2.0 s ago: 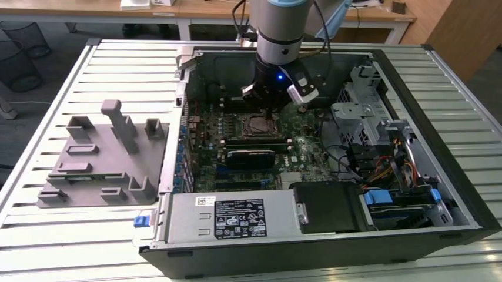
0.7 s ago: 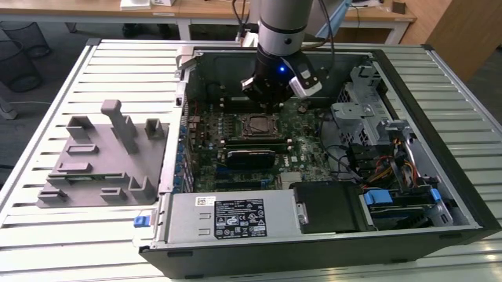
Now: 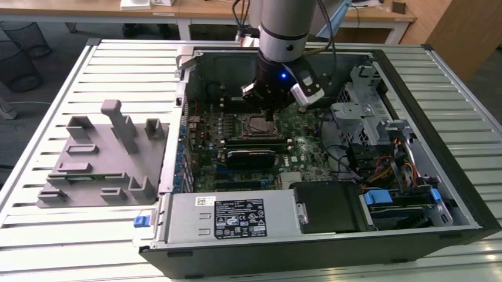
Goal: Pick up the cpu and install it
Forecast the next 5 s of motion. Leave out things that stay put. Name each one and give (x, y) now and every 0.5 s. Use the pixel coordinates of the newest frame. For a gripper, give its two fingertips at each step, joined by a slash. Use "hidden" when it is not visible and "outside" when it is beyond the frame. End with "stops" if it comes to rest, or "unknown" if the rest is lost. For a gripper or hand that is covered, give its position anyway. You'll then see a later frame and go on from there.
gripper: (267, 122)/(267, 122) (267, 125)/(267, 125) (268, 127)/(268, 127) (268, 130)/(268, 130) (268, 133)/(268, 133) (263, 133)/(263, 133) (259, 133)/(258, 133) (256, 133)/(256, 133) stops

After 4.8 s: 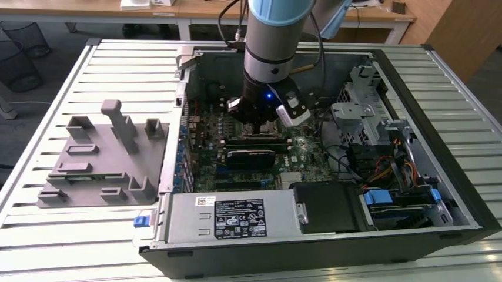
gripper: (255, 133)/(255, 133) (255, 136)/(254, 136) (253, 137)/(252, 137) (250, 137)/(250, 137) (248, 136)/(248, 136) (247, 138)/(246, 138) stops

